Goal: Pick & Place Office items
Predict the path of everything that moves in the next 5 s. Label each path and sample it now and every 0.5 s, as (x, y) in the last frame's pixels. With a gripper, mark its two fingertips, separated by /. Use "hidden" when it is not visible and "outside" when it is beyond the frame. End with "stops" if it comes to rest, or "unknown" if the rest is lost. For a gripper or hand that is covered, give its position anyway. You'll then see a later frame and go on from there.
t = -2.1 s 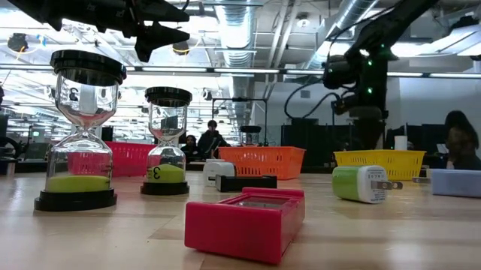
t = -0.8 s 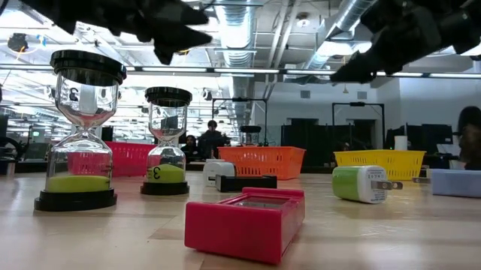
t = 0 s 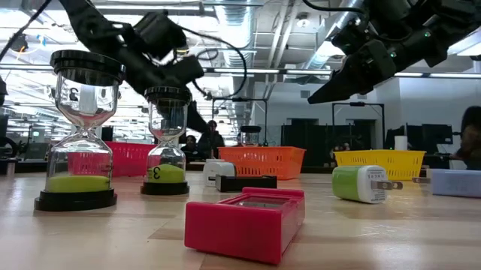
teal and white charger: (215, 167) (215, 167) (215, 167) (215, 167) (216, 165) (217, 159) (218, 144) (162, 113) (119, 120) hidden hidden
robot's left gripper: (213, 136)/(212, 136) (218, 155)/(215, 155) (220, 158)/(217, 158) (227, 147)/(224, 145) (223, 158)/(221, 157) (218, 178)/(216, 179) (224, 149)/(223, 149) (159, 115)/(159, 111) (108, 142)/(110, 140) (105, 152)/(109, 152) (114, 149)/(120, 147)
robot's right gripper: (312, 97)/(308, 101) (312, 97)/(308, 101) (312, 97)/(308, 101) (312, 97)/(308, 101) (312, 97)/(308, 101) (312, 97)/(308, 101) (313, 98)/(308, 102) (313, 98)/(309, 103) (307, 86)/(305, 94) (300, 74)/(298, 82) (303, 67)/(299, 76)

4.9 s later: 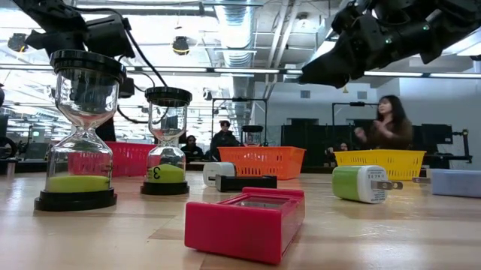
pink hourglass: hidden hidden hidden hidden hidden hidden hidden (375, 141) (352, 149) (348, 151) (348, 151)
robot's left gripper: (110, 150)/(116, 149) (147, 132)/(150, 128) (162, 116)/(164, 109) (177, 99)/(179, 89) (182, 91)/(185, 79) stops
robot's right gripper: (302, 71)/(299, 79) (310, 56)/(303, 68) outside outside outside outside outside/(463, 101) (394, 99)/(354, 104) (332, 98)/(315, 101) (304, 64)/(293, 69) (307, 39)/(293, 49)

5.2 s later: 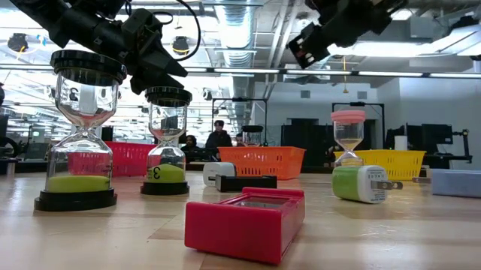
pink hourglass: (348, 151) (348, 151) (348, 151) (348, 151) (348, 151) (347, 151) (346, 151) (346, 151) (340, 143) (296, 105) (281, 107)
robot's right gripper: (322, 35)/(304, 49) (384, 34)/(356, 49) (344, 46)/(325, 57) (334, 62)/(306, 78) (351, 117)/(318, 126) (356, 148)/(328, 151) (357, 148)/(329, 151) (352, 148)/(331, 151) (347, 141)/(328, 144) (299, 98)/(287, 101) (282, 101)/(274, 102)

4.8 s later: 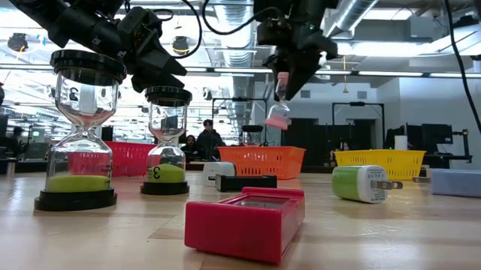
pink hourglass: (282, 101) (279, 115) (278, 128) (282, 139) (286, 151) stops
robot's left gripper: (185, 86)/(186, 75) (186, 85)/(187, 74) (186, 84)/(186, 73) (186, 83)/(187, 71) (186, 83)/(187, 71) (186, 83)/(187, 71) (186, 82)/(186, 71) (184, 74)/(181, 60) (183, 63)/(177, 46) (186, 57)/(180, 39) (194, 42)/(188, 26)
robot's right gripper: (286, 99)/(277, 100) (283, 101)/(276, 102) (273, 134)/(266, 135) (272, 143)/(266, 143) (275, 135)/(268, 135) (279, 95)/(272, 99) (316, 46)/(305, 58) outside (429, 32)/(409, 55) (461, 104)/(447, 118) (464, 133)/(445, 145)

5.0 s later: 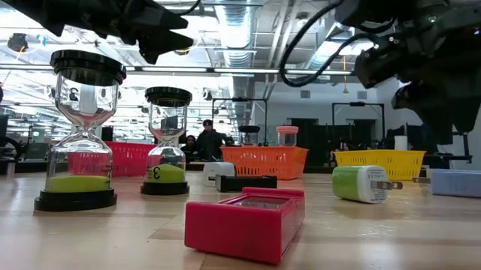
black rectangular block: (247, 183) (247, 183) (247, 183) (247, 183) (268, 174) (328, 144) (380, 120) (375, 146) hidden hidden hidden
robot's right gripper: (464, 133)/(445, 145) (325, 104)/(307, 119) (257, 164)/(245, 163) (250, 195)/(238, 194) (263, 191)/(256, 191) (336, 137)/(327, 138) (378, 123)/(375, 123) (376, 144)/(376, 144) (380, 157)/(378, 156) (369, 126)/(370, 128) (351, 70)/(346, 80)

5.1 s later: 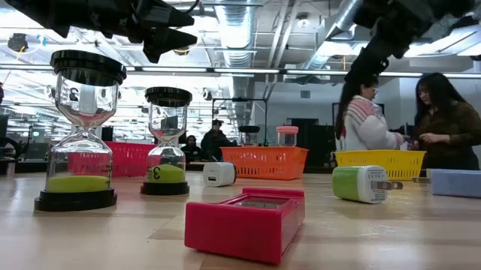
white USB charger: (219, 174) (219, 174) (219, 174) (219, 174) (219, 174) (219, 174) (219, 174) (219, 174) (221, 174) (222, 174) (206, 161)
robot's left gripper: (197, 38)/(194, 22) (194, 24)/(187, 3) (191, 16)/outside (191, 16)/outside (195, 18)/outside (235, 37)/(237, 15) (263, 75)/(271, 52) (240, 137)/(256, 127) (221, 156)/(240, 150) (210, 184)/(230, 182) (215, 182)/(226, 182)
robot's right gripper: (351, 69)/(346, 80) (352, 51)/(337, 66) (329, 63)/(320, 74) (328, 80)/(323, 97) (322, 75)/(314, 85) (317, 90)/(314, 97) (319, 94)/(315, 101) stops

